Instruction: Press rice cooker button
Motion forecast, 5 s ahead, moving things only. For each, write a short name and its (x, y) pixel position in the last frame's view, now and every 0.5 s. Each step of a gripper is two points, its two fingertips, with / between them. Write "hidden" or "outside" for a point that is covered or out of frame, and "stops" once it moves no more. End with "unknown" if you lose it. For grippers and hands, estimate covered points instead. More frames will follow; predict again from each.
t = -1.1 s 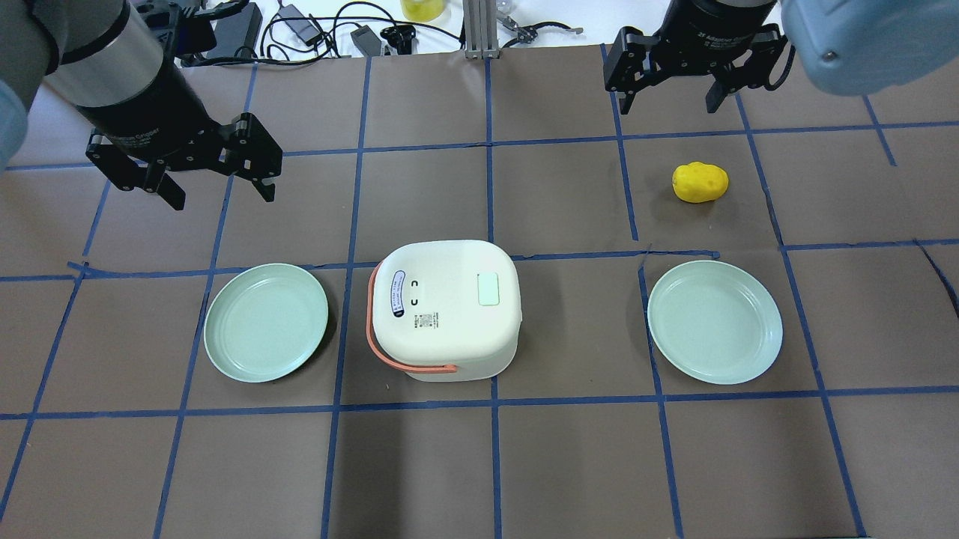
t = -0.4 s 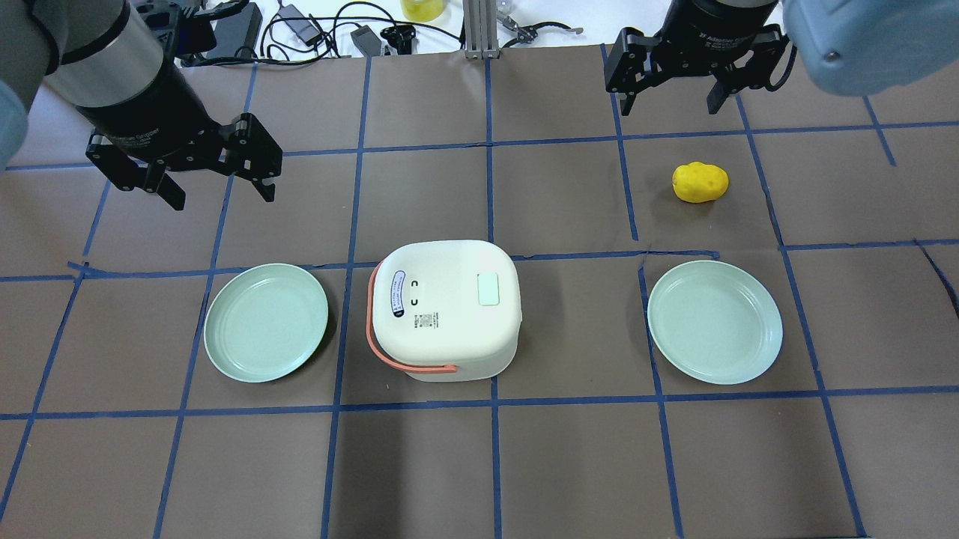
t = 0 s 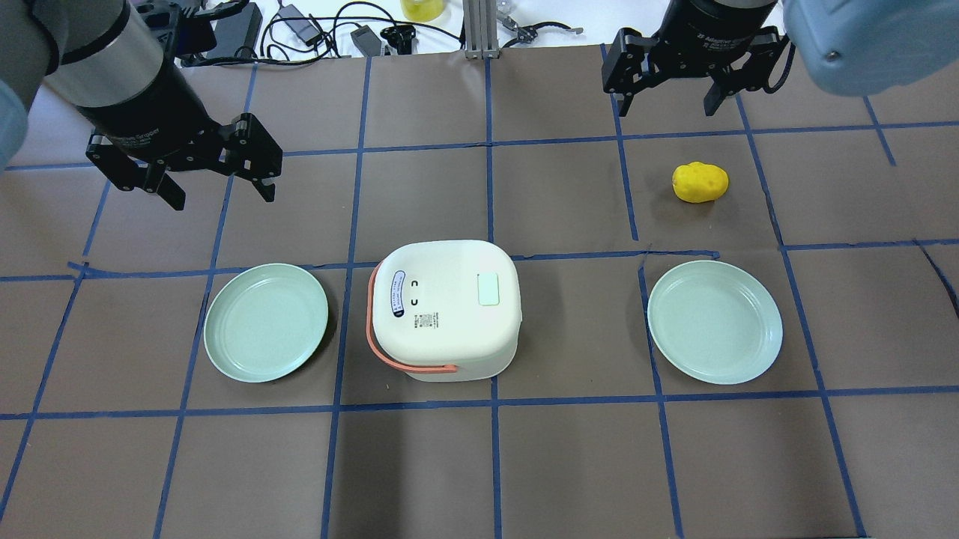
white rice cooker lid: (447, 301) (447, 301) (447, 301) (447, 301) (447, 301) (447, 301) (447, 301) (442, 297) (428, 288) (415, 278) (399, 276)
robot's right gripper: (625, 108)/(705, 108) (621, 112)/(699, 112) (617, 118)/(684, 118) (585, 144)/(604, 145) (536, 205)/(538, 205) (506, 263)/(507, 263) (497, 288)/(497, 288) (492, 283)/(493, 283) (496, 271)/(496, 271) (524, 215)/(560, 215) (564, 143)/(642, 139)

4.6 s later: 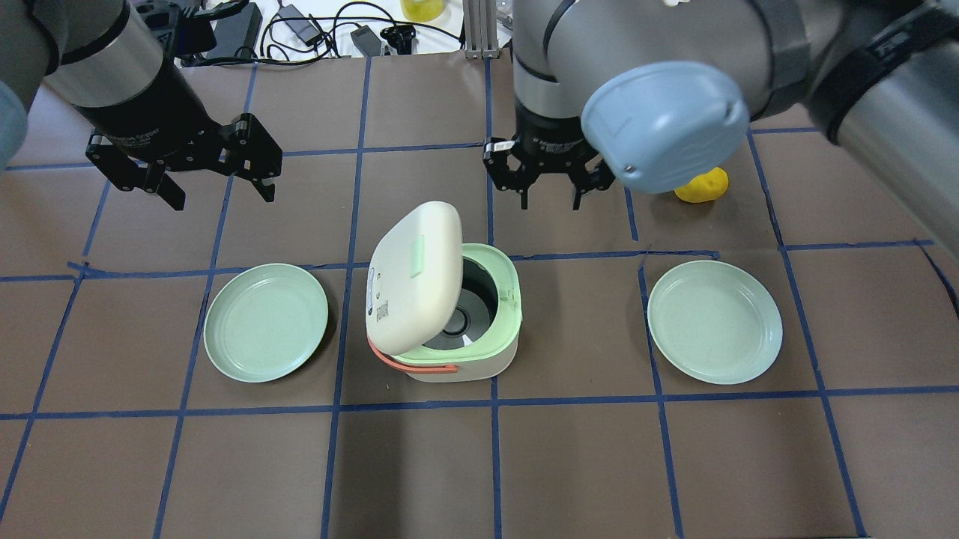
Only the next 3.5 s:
white rice cooker lid: (414, 277) (397, 276) (380, 274) (363, 273) stops
robot's right gripper: (530, 205)/(571, 205) (567, 139)/(646, 134) (597, 103)/(679, 101) (625, 86)/(709, 86) (636, 93)/(720, 88) (634, 104)/(718, 96) stops

